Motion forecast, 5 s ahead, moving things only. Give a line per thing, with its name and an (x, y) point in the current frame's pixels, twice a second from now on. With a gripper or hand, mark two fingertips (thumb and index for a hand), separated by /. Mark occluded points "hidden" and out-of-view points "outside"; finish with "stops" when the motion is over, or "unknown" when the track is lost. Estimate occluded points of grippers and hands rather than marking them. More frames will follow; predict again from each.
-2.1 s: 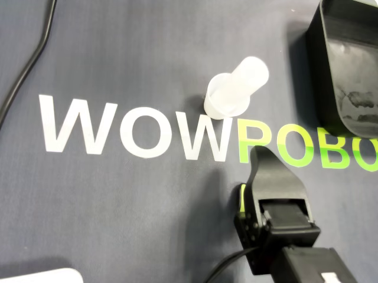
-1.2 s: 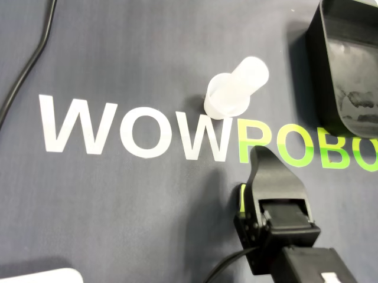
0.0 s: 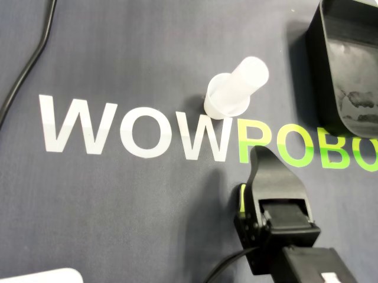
gripper: (241, 164)/(237, 185) (241, 164)/(237, 185) (241, 164)/(237, 185) (241, 164)/(237, 185) (241, 164)/(237, 185) (240, 164)/(237, 185) (241, 164)/(237, 185) (250, 140)/(244, 162) (255, 108)/(264, 126) (242, 112)/(270, 117) (240, 95)/(270, 98)

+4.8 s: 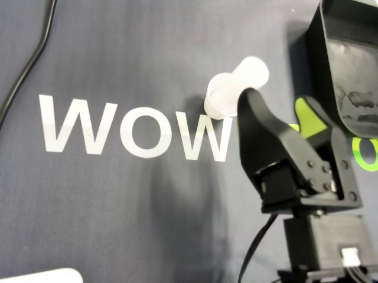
white plastic tube: (238, 85) (238, 85) (238, 85) (237, 84) (237, 84) (239, 84) (243, 78) (251, 69) (262, 59) hidden hidden
gripper: (243, 96)/(273, 99) (243, 74)/(273, 78) (234, 60)/(262, 64) (212, 63)/(239, 65) (211, 64)/(236, 66) (212, 63)/(230, 65) (222, 61)/(229, 62) (221, 54)/(225, 54) (235, 33)/(240, 34) (310, 5)/(313, 9) outside

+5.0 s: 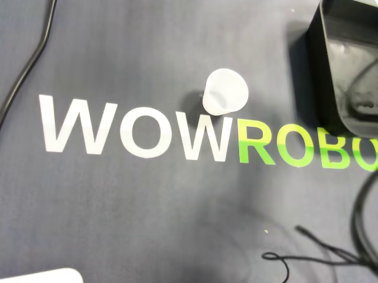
white plastic tube: hidden hidden hidden hidden hidden (341, 47) (302, 40) (262, 32) (250, 55) (237, 78) (247, 78)
translucent plastic cup: (226, 92) (226, 92) (226, 92) (226, 92) (226, 92) (226, 92) (226, 92) (226, 92) (227, 97) (227, 101) (231, 102)
gripper: outside outside outside outside outside outside/(342, 6) (243, 33)/(248, 34) (232, 15)/(237, 15) (219, 36)/(224, 36) (210, 57)/(219, 57) (223, 58)/(236, 58)

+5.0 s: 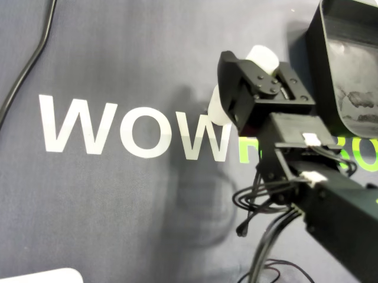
white plastic tube: (247, 78) (245, 86) hidden (246, 96) stops
gripper: (223, 58)/(236, 58) (215, 67)/(233, 67) (211, 37)/(237, 36) (245, 9)/(275, 13) (277, 108)/(271, 130) (246, 165)/(242, 182) (241, 165)/(236, 186) stops

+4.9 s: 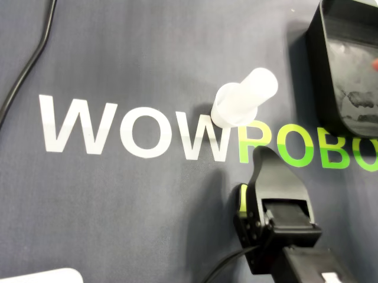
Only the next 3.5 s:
white plastic tube: (247, 96) (247, 96) (247, 97) (260, 92) stops
translucent plastic cup: (234, 105) (234, 105) (234, 107) (246, 101) stops
human hand: (377, 133)/(373, 65) (250, 136)/(236, 65) (239, 138)/(222, 81) (249, 129)/(234, 77) outside outside outside outside

